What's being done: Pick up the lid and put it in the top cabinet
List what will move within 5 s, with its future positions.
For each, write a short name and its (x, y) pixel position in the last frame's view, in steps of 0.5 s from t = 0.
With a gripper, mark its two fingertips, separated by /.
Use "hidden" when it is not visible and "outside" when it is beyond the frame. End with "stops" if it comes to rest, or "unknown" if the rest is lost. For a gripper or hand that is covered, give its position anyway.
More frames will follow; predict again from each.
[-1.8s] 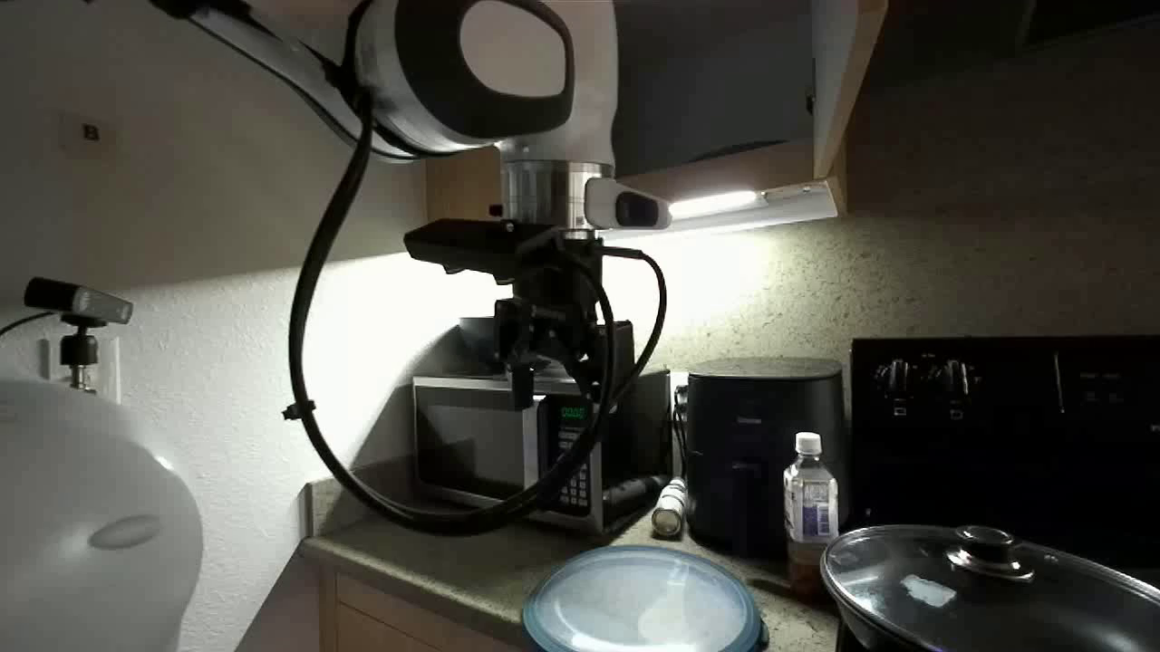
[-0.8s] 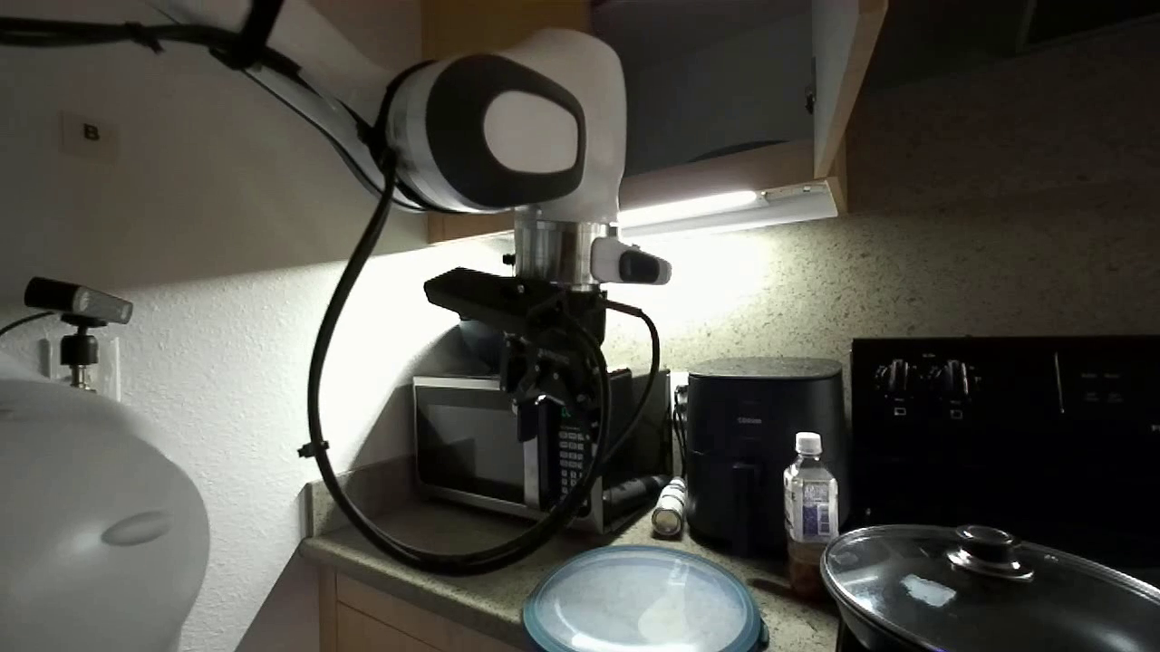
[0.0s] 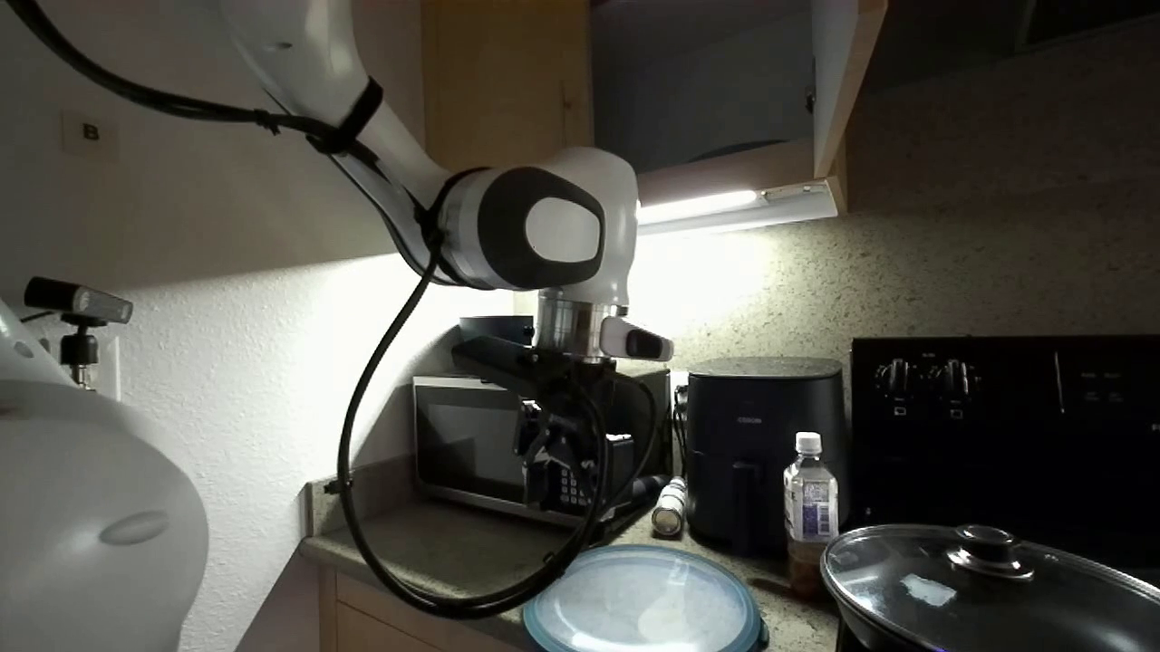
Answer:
black two-finger gripper: (533, 507)/(596, 527) (535, 561)/(590, 601) (539, 597)/(585, 647) (538, 601)/(578, 650) (528, 597)/(561, 650) (549, 612)/(569, 650) (558, 622)/(572, 650) (558, 622)/(568, 650) (557, 619)/(564, 650) (559, 624)/(563, 650) (562, 636)/(565, 650)

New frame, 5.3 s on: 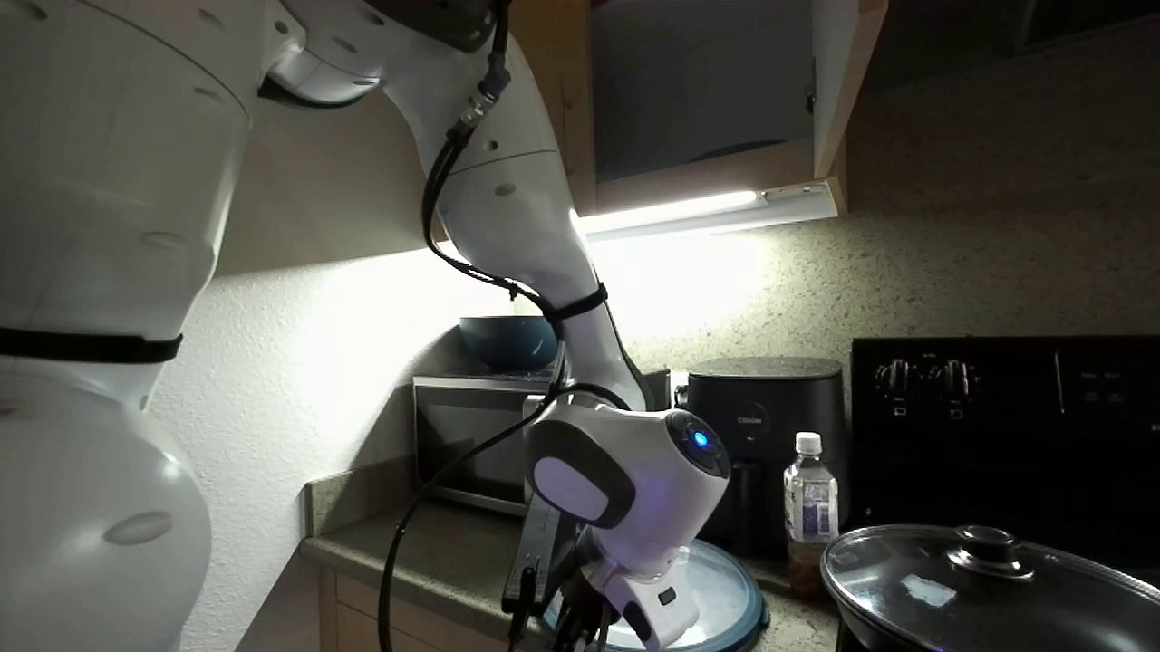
translucent lid with blue rim: (647, 599) (652, 594) (656, 594) (658, 594) (657, 593) (656, 590) (656, 581) (660, 575) (663, 572) (672, 573) (695, 588)
black two-finger gripper: (564, 643)/(565, 650) (570, 641)/(572, 650) (577, 642)/(579, 650) (584, 642)/(586, 650) (585, 639)/(587, 650) (581, 630)/(583, 642) (580, 614)/(582, 625) (592, 602)/(594, 613) (600, 599)/(602, 609) (621, 599)/(623, 610) (674, 617)/(676, 628)

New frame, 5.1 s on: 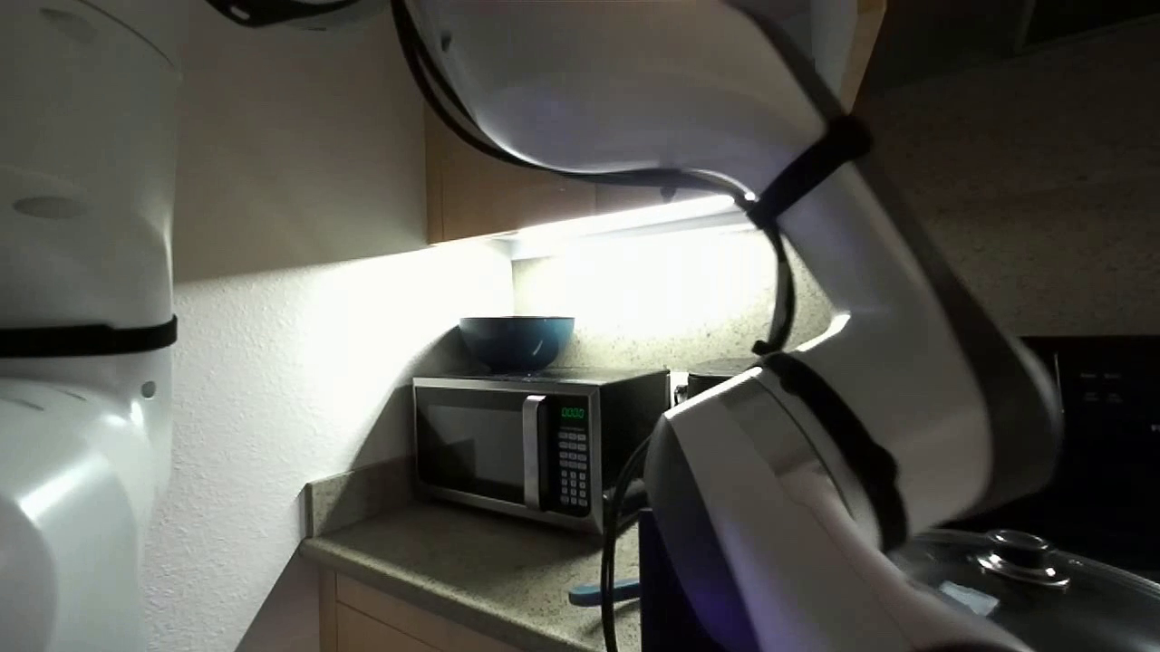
translucent lid with blue rim: (698, 590) (741, 644) hidden (507, 647) (507, 647) (502, 648) (413, 644) (345, 617) (325, 568) (312, 551) (296, 521)
black two-finger gripper: (681, 619)/(683, 630) outside outside outside outside outside outside outside (366, 616)/(375, 627) (351, 596)/(360, 606) (328, 557)/(337, 567)

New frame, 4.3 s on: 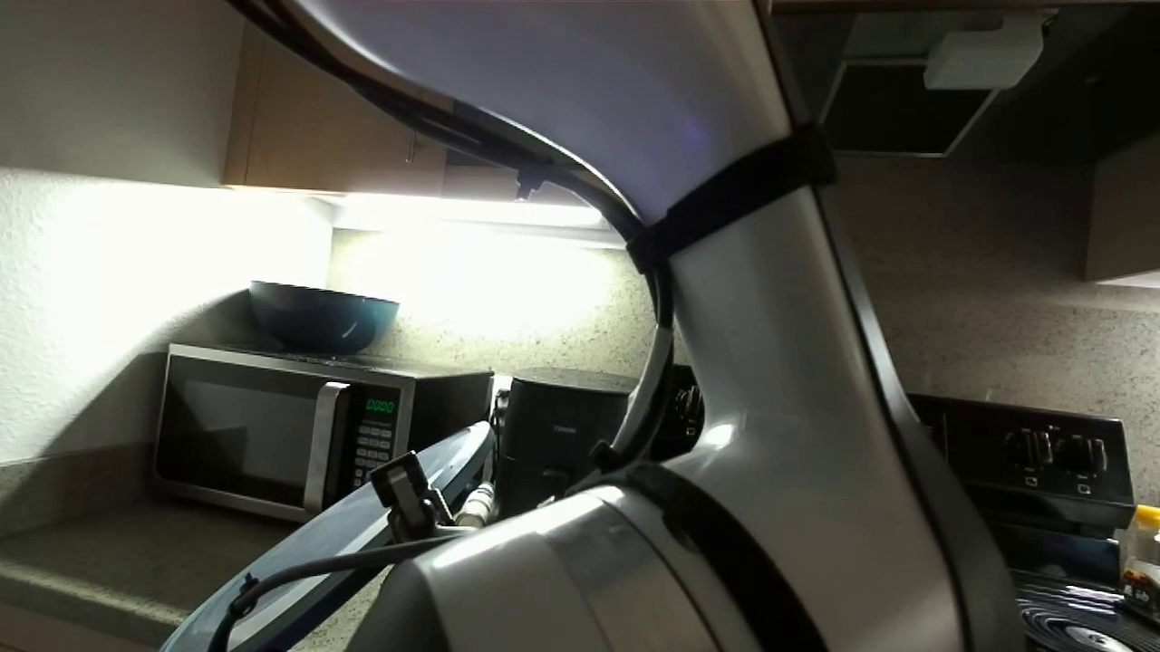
translucent lid with blue rim: (317, 561) (301, 531) (285, 501) (229, 477) (146, 456) (169, 402) (232, 334) (295, 267) (383, 165) (414, 130) (435, 110)
black two-finger gripper: (359, 609)/(368, 619) (335, 570)/(345, 580) (312, 532)/(321, 541) (267, 486)/(276, 495) (208, 435)/(217, 445) (227, 375)/(237, 383) (276, 312)/(286, 318) (324, 248)/(335, 252) (392, 157)/(403, 160) (415, 123)/(426, 127) (433, 105)/(444, 109)

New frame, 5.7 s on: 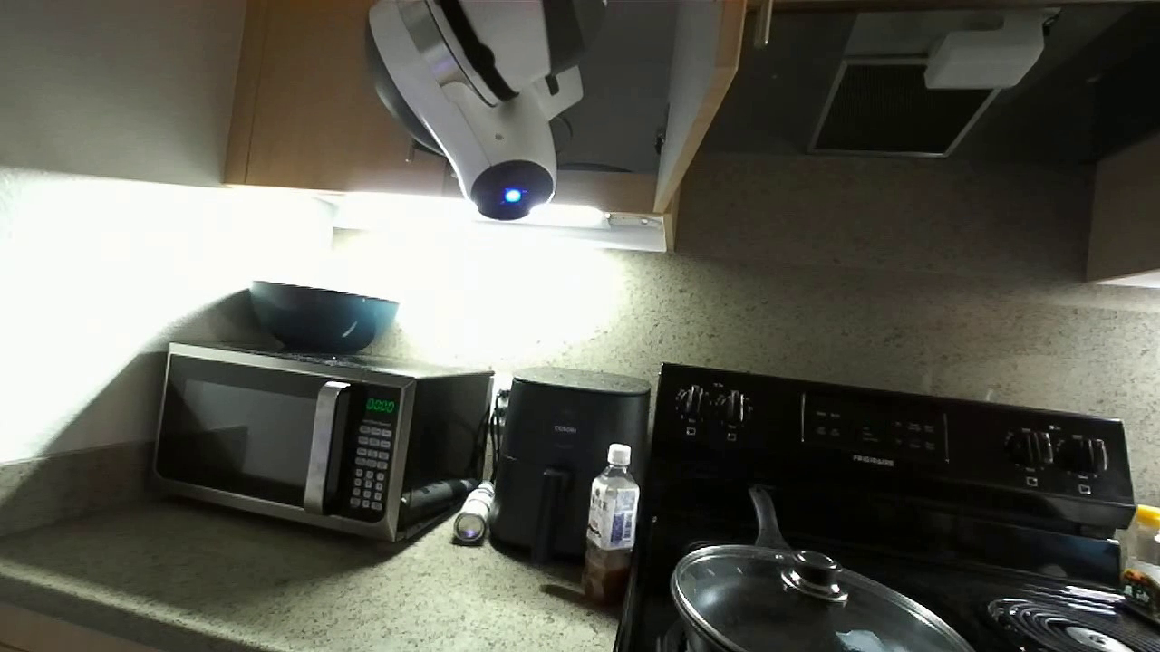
translucent lid with blue rim: (471, 76) (498, 65) (540, 43) (532, 43) (522, 43) (522, 50) (523, 56) (528, 63) (534, 70) (544, 103) (555, 118)
black two-finger gripper: (466, 76)/(477, 80) (493, 65)/(504, 68) (535, 43)/(546, 45) (525, 43)/(536, 45) (513, 43)/(524, 45) (514, 50)/(525, 52) (516, 56)/(527, 58) (520, 61)/(531, 63) (521, 67)/(543, 63) (507, 76)/(562, 56) (501, 78)/(566, 50)

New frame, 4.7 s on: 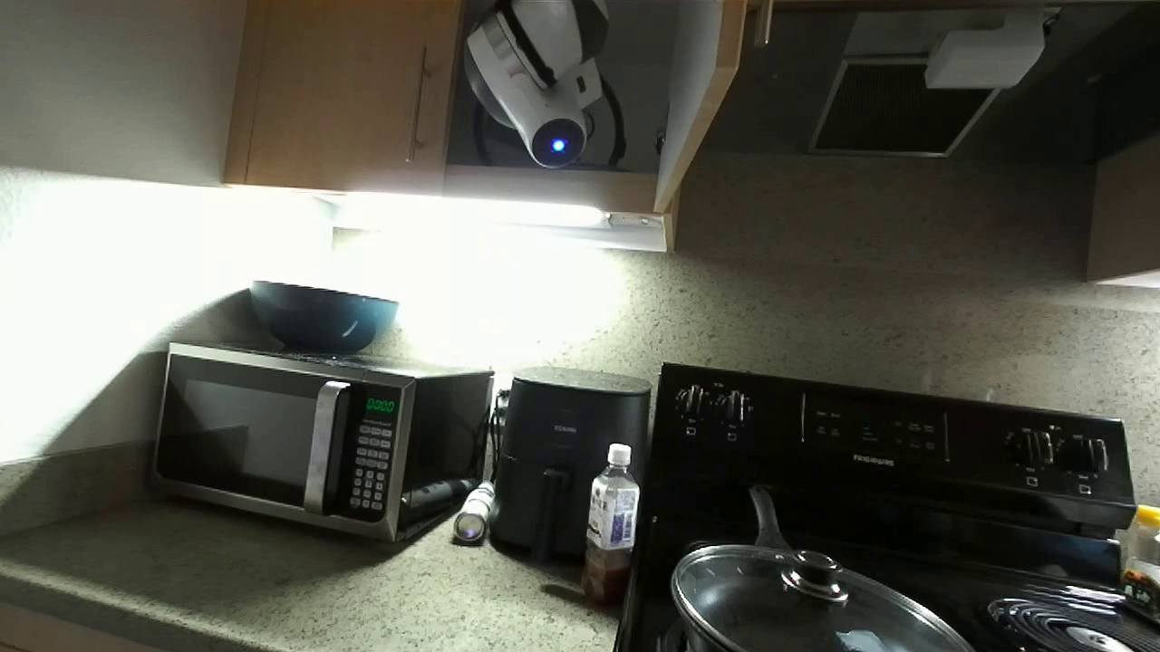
translucent lid with blue rim: (547, 120) (559, 117) (563, 122) (562, 126) (562, 127) (565, 123) (561, 125) (553, 145) (547, 162) stops
black two-finger gripper: (502, 80)/(567, 54) (501, 77)/(566, 48) (503, 93)/(569, 69) (517, 125)/(584, 125) (520, 134)/(587, 149) (532, 105)/(599, 128) (539, 81)/(606, 106) (520, 90)/(587, 110) (501, 104)/(566, 118) (488, 120)/(554, 125) (511, 128)/(577, 136)

